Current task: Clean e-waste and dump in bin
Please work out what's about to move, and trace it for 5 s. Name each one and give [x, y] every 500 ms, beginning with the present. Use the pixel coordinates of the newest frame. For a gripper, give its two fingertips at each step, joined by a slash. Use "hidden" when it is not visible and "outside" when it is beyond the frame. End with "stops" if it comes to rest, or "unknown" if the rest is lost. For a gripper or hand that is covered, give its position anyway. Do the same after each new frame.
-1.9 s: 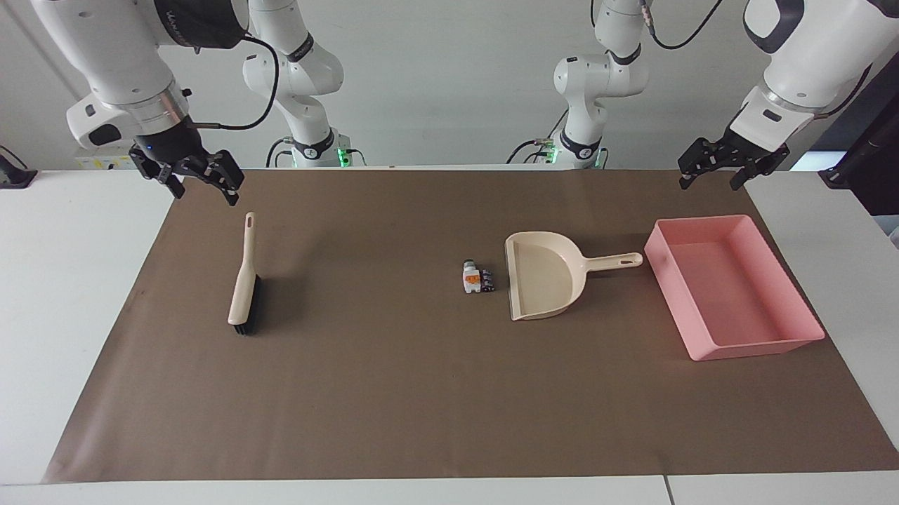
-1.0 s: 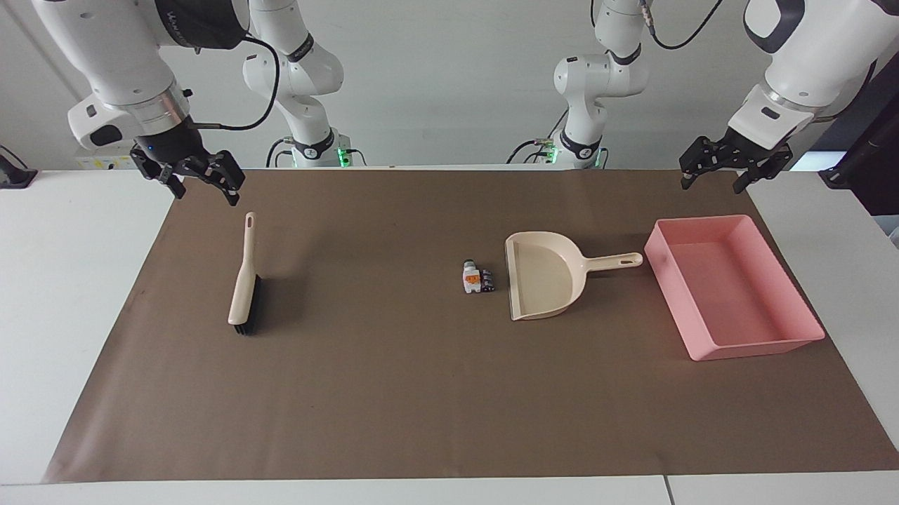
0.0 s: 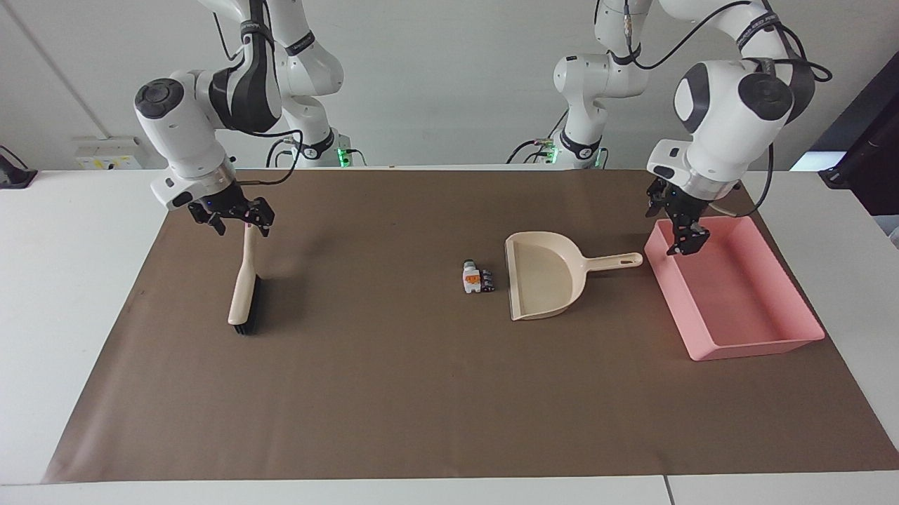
beige hand brush: [246, 281] [246, 281] [246, 281] [246, 281] [247, 282] [280, 280] [355, 270] [423, 260] [461, 260] [498, 256] [523, 252]
white, orange and green electronic part: [471, 276] [471, 276] [471, 276] [471, 276] [471, 276] [471, 276] [471, 276] [471, 276] [479, 275] [510, 265] [532, 260]
small black electronic part: [487, 281] [487, 281] [487, 281] [487, 281] [487, 281] [487, 281] [487, 281] [487, 281] [494, 280] [528, 275] [554, 273]
robot's left gripper: [654, 214]/[675, 249] [620, 241]/[632, 273] [601, 249]/[612, 278] [595, 250]/[605, 276] [597, 260]/[600, 270] [604, 262]/[608, 272] [604, 256]/[607, 267] [593, 262]/[595, 274] stops
robot's right gripper: [224, 232]/[265, 233] [228, 246]/[266, 246] [231, 247]/[267, 248] [238, 249]/[264, 248] [249, 250]/[259, 250] [272, 248]/[282, 248] [354, 239]/[365, 238] [415, 225]/[425, 224] [452, 236]/[461, 235] [485, 227]/[495, 226] [512, 224]/[522, 221]

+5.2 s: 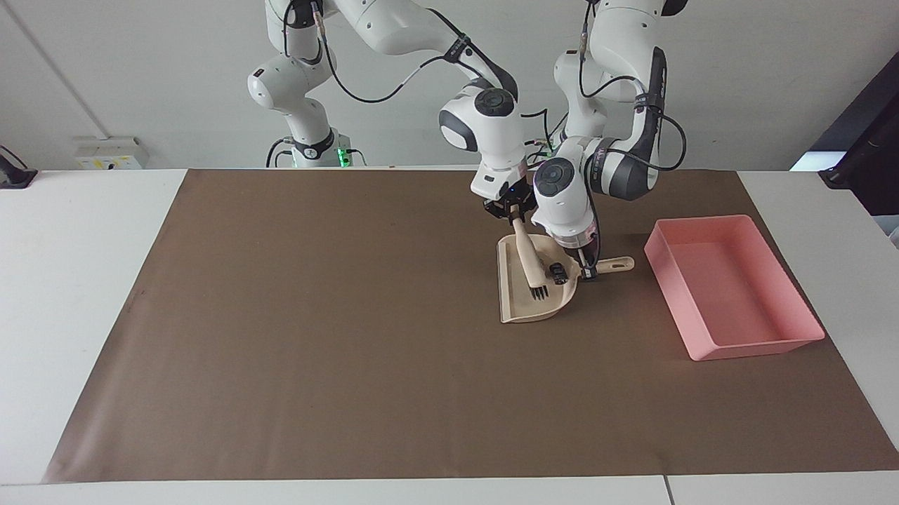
beige hand brush: [528, 252] [500, 239] [407, 244] [307, 274] [249, 279] [236, 281] stops
beige dustpan: [545, 276] [546, 278] [564, 271] [628, 257] [726, 247] [767, 255] [772, 262] [778, 254] [790, 247] [787, 240] [728, 236]
white, orange and green electronic part: [535, 261] [534, 263] [551, 255] [613, 240] [707, 231] [747, 240] [729, 254] [684, 274] [684, 274] [684, 274] hidden
small black electronic part: [558, 274] [560, 276] [578, 269] [642, 253] [737, 241] [772, 248] [743, 258] [684, 265] stops
robot's left gripper: [591, 265]/[594, 276] [592, 269]/[595, 280] [611, 263]/[614, 274] [683, 244]/[689, 256] [786, 226]/[795, 237] [841, 225]/[850, 238] [843, 232]/[850, 246] [848, 206]/[857, 220] [854, 193]/[863, 207] [856, 179]/[866, 192] [792, 192]/[801, 204]
robot's right gripper: [513, 224]/[523, 221] [493, 204]/[503, 201] [400, 205]/[411, 205] [285, 236]/[297, 236] [236, 245]/[246, 244] [237, 249]/[247, 249] [240, 248]/[250, 247] [240, 248]/[251, 248] [241, 248]/[251, 248] [237, 248]/[258, 247] [231, 248]/[271, 246]

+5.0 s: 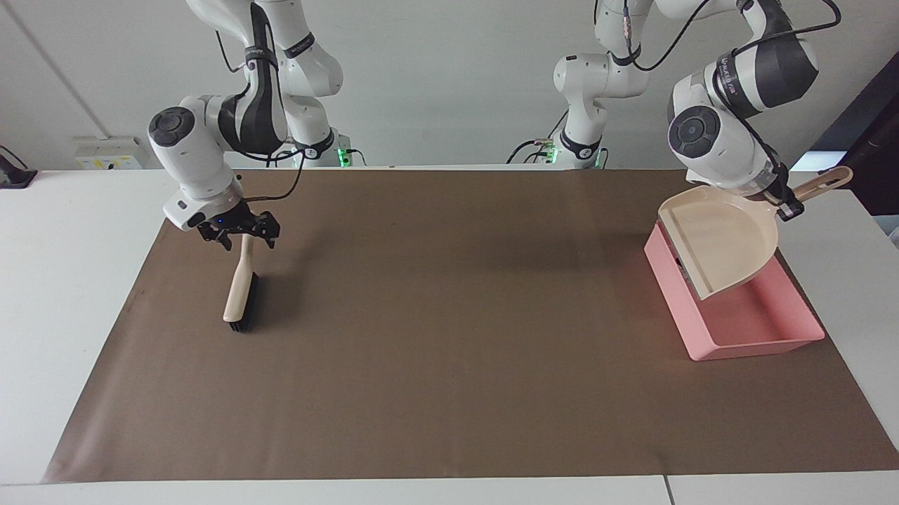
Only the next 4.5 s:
beige dustpan: [728, 236] [644, 248] [590, 263] [578, 273] [572, 276] stops
robot's left gripper: [791, 192]/[800, 205] [703, 223]/[708, 236] [641, 249]/[644, 261] [624, 262]/[626, 273] [619, 265]/[621, 276] [621, 254]/[631, 280] [645, 220]/[675, 246] [656, 222]/[697, 231] [694, 210]/[738, 209] [707, 172]/[753, 170]
robot's right gripper: [231, 248]/[271, 246] [232, 237]/[278, 236] [187, 187]/[239, 188] [172, 179]/[222, 185] stops

